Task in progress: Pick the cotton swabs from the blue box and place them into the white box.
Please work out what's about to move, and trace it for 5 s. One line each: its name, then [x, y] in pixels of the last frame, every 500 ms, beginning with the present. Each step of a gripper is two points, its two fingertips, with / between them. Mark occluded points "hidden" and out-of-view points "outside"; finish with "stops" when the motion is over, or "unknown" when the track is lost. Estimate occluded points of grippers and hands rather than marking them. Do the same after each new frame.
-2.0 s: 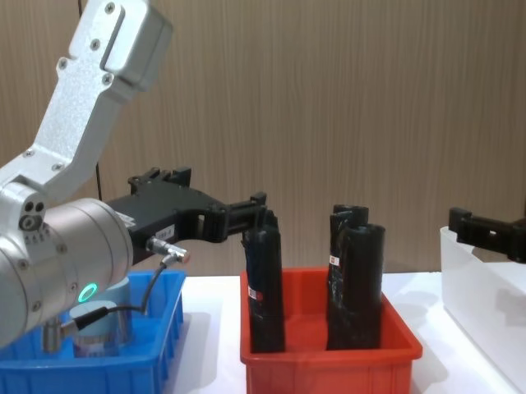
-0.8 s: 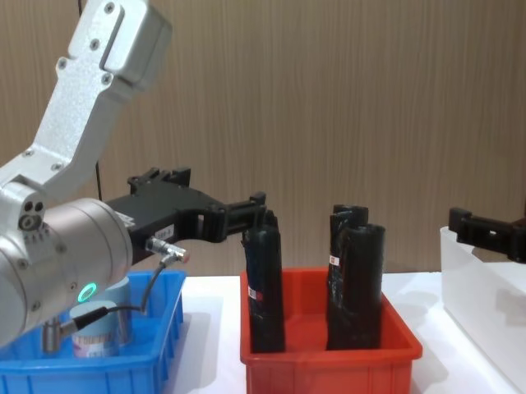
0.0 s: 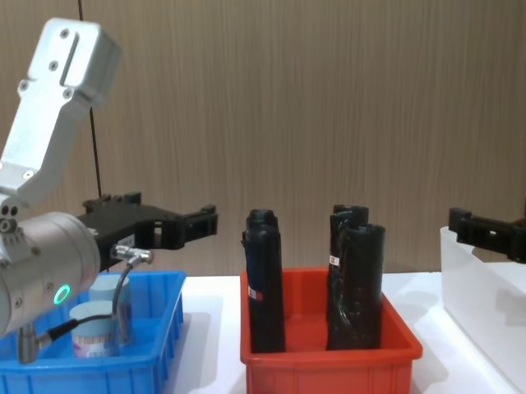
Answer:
cotton swab jar with blue lid: [95, 334] [95, 334] [95, 334] [95, 334] [95, 334] [96, 334] [98, 333] [109, 312] [134, 262] [178, 206] [247, 163]
left gripper: [136, 201]/[212, 220] [98, 231]/[175, 240] [68, 261]/[145, 264] [49, 288]/[125, 286] [51, 302]/[122, 300] [63, 306]/[127, 304] [73, 311]/[128, 310] [89, 291]/[138, 292] [115, 235]/[163, 240] [159, 176]/[205, 183] [227, 132]/[270, 132]

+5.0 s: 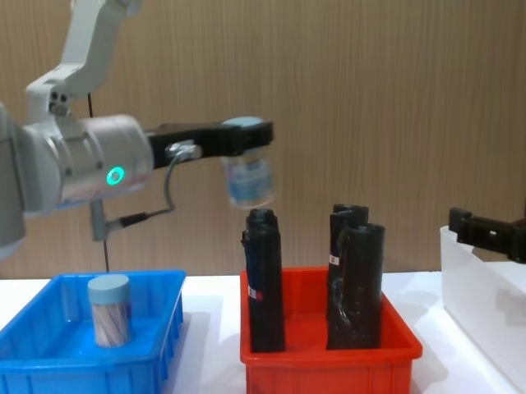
cotton swab jar with blue lid: [247, 163] [324, 137] [397, 129] [433, 122] [446, 119] [450, 117] stops
left gripper: [227, 132]/[270, 132] [312, 103]/[345, 101] [390, 86]/[420, 82] [431, 74]/[457, 71] [446, 70]/[469, 67] [451, 69]/[473, 66] stops
right gripper: [454, 221]/[524, 212] [454, 221]/[524, 212] [454, 221]/[524, 212] [454, 221]/[524, 212] [454, 221]/[524, 212] [456, 212]/[524, 202] [465, 199]/[524, 186] [455, 190]/[522, 170] [434, 179]/[508, 149] [432, 176]/[505, 142] [429, 173]/[501, 136]

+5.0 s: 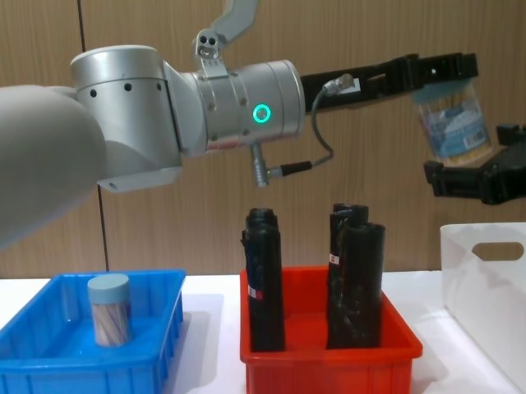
cotton swab jar with blue lid: [451, 117] [451, 117] [451, 117] [451, 114] [451, 99] [449, 99] [458, 122] [492, 151] [519, 182] hidden hidden
left gripper: [452, 68]/[474, 66] [452, 68]/[474, 66] [452, 68]/[474, 66] [452, 67]/[474, 65] [455, 67]/[478, 65] [462, 62]/[482, 62] stops
right gripper: [429, 173]/[501, 136] [424, 171]/[495, 132] [425, 164]/[484, 131] [427, 155]/[465, 131] [426, 146]/[463, 121] [426, 144]/[462, 120] [435, 160]/[471, 136] [471, 191]/[507, 168] [516, 221]/[524, 205] outside outside

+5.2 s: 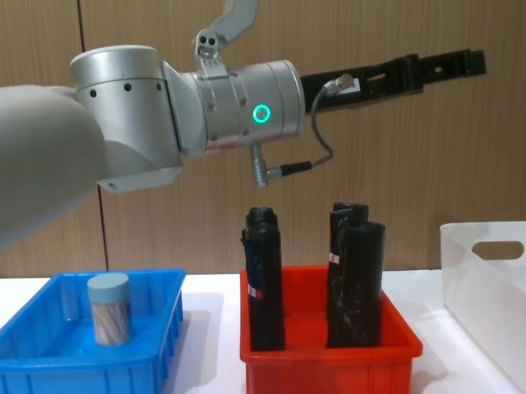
left gripper: [464, 61]/[482, 62] [460, 65]/[478, 67] [403, 104]/[442, 104] [327, 146]/[385, 152] [265, 170]/[332, 187] [225, 178]/[295, 203] [203, 178]/[276, 205] [186, 177]/[261, 206] stops
right gripper: outside outside [518, 247]/[524, 245] [498, 241]/[524, 236] [469, 229]/[524, 221] [453, 223]/[524, 212] [448, 226]/[521, 212] [439, 230]/[512, 214] [413, 240]/[478, 222] [387, 245]/[447, 227] [363, 247]/[419, 231]

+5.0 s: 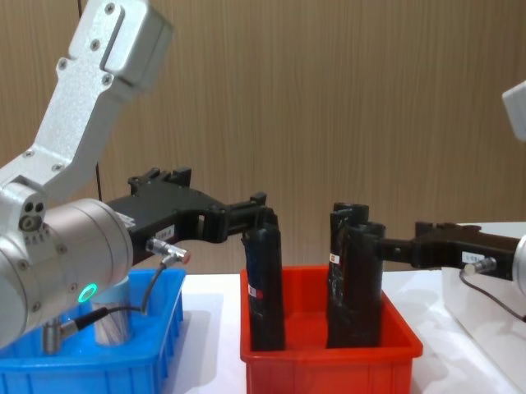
black garbage bag roll: [359, 295] [359, 295] [359, 295] [359, 295] [359, 295] [358, 293] [363, 252] [400, 195] [466, 156] hidden hidden
right gripper: [363, 247]/[419, 231] [352, 243]/[403, 228] [348, 241]/[398, 229] [344, 239]/[391, 230] [342, 241]/[374, 232] [340, 241]/[367, 231] [349, 201]/[375, 191] [388, 143]/[414, 133] [456, 102]/[481, 92] outside outside

